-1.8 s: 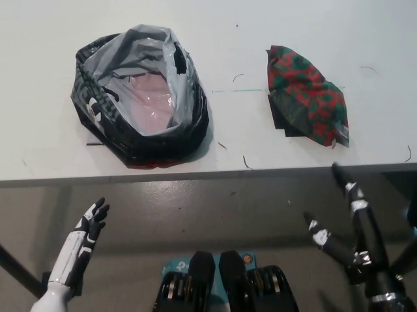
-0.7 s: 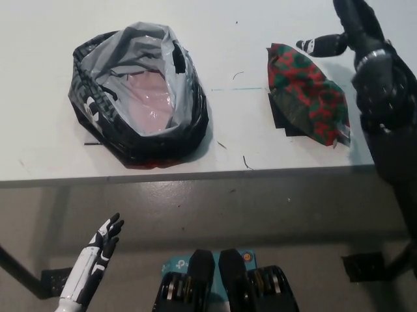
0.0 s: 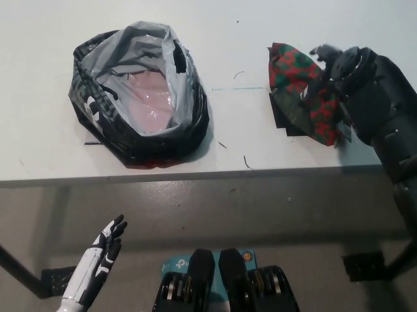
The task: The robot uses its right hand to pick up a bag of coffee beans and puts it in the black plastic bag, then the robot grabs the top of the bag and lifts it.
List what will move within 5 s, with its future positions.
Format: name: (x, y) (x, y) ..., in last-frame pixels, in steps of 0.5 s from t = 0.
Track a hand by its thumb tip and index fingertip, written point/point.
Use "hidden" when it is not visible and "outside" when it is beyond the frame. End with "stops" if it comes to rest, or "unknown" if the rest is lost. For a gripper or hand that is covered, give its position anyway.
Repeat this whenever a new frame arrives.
red and green coffee bean bag: (308, 96) (307, 97) (305, 98) (310, 95) (318, 92) (304, 85) (287, 49) (252, 18) (193, 10) (137, 30) (130, 44)
left robot hand: (119, 240)/(122, 216) (119, 241)/(122, 217) (119, 241)/(123, 217) (120, 241)/(120, 215) (125, 248)/(120, 217) (125, 250)/(119, 218) (125, 251)/(119, 220) (123, 250)/(119, 220) (124, 251)/(122, 221) (129, 254)/(127, 220) (135, 252)/(130, 217)
right robot hand: (302, 98)/(311, 52) (300, 111)/(312, 70) (295, 114)/(313, 78) (301, 103)/(322, 77) (315, 87)/(335, 83) (311, 76)/(323, 82) (300, 35)/(309, 46) (266, 11)/(275, 16) (205, 0)/(216, 1) (144, 6)/(160, 10) (130, 19)/(151, 22)

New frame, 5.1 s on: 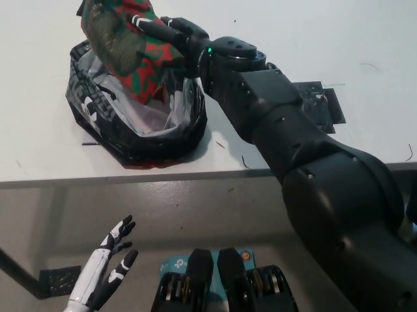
red and green coffee bean bag: (129, 44) (121, 53) (124, 103) stops
left robot hand: (136, 252)/(131, 216) (140, 250)/(136, 213) (143, 246)/(137, 209) (143, 243)/(138, 207) (145, 242)/(139, 207) (145, 246)/(143, 210) (145, 247)/(144, 212) (147, 247)/(145, 211) (150, 247)/(147, 211) (150, 241)/(148, 205) (154, 241)/(150, 204)
right robot hand: (129, 18)/(150, 20) (122, 29)/(142, 25) (132, 41)/(145, 19) (137, 41)/(154, 15) (144, 53)/(161, 6) (145, 55)/(164, 1) (138, 78)/(161, 29) (142, 93)/(161, 47) (163, 95)/(170, 56) (165, 84)/(163, 69) (159, 77)/(161, 64)

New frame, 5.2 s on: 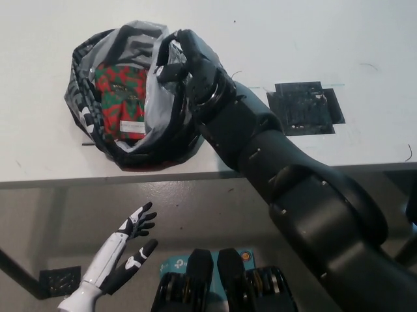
red and green coffee bean bag: (125, 103) (125, 103) (123, 103) (124, 103) (124, 103) (125, 103) (121, 103) (119, 105) (121, 105) (123, 104) (134, 91)
black plastic bag: (134, 97) (133, 95) (131, 94) (133, 96) (133, 96) (133, 96) (130, 99) (128, 101) (130, 100) (132, 95) (139, 70)
left robot hand: (155, 241)/(151, 203) (157, 243)/(154, 205) (156, 243)/(153, 206) (154, 244)/(152, 207) (158, 248)/(154, 209) (162, 251)/(156, 211) (166, 253)/(160, 211) (168, 252)/(162, 210) (171, 250)/(163, 207) stops
right robot hand: (156, 74)/(160, 62) (148, 74)/(151, 59) (137, 64)/(144, 33) (156, 0)/(182, 0) outside (167, 104)/(177, 57) (160, 114)/(173, 68) (162, 95)/(187, 66) (171, 77)/(177, 61) (168, 47)/(176, 36) (143, 0)/(155, 0)

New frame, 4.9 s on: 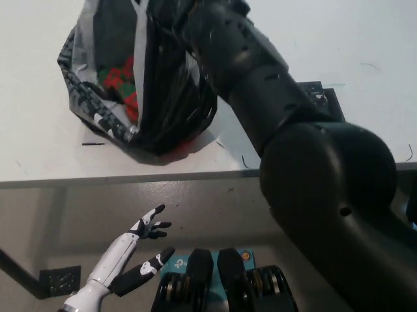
red and green coffee bean bag: (134, 91) hidden hidden (142, 101) (149, 101) (150, 101) (145, 101) stops
black plastic bag: (137, 72) (145, 62) (145, 62) (145, 76) (160, 89) (160, 84) (152, 86) stops
left robot hand: (173, 249)/(164, 206) (176, 247)/(166, 203) (179, 248)/(169, 204) (180, 249)/(170, 205) (180, 249)/(170, 205) (182, 251)/(173, 207) (184, 253)/(175, 209) (186, 256)/(177, 213) (185, 257)/(176, 215) (179, 239)/(172, 202) (161, 221)/(159, 188)
right robot hand: (143, 0)/(155, 0) outside outside (155, 45)/(180, 27) (186, 93)/(202, 78) (203, 61)/(225, 39) outside (244, 0)/(264, 0) (245, 64)/(260, 23) (307, 138)/(326, 83) (326, 213)/(354, 144)

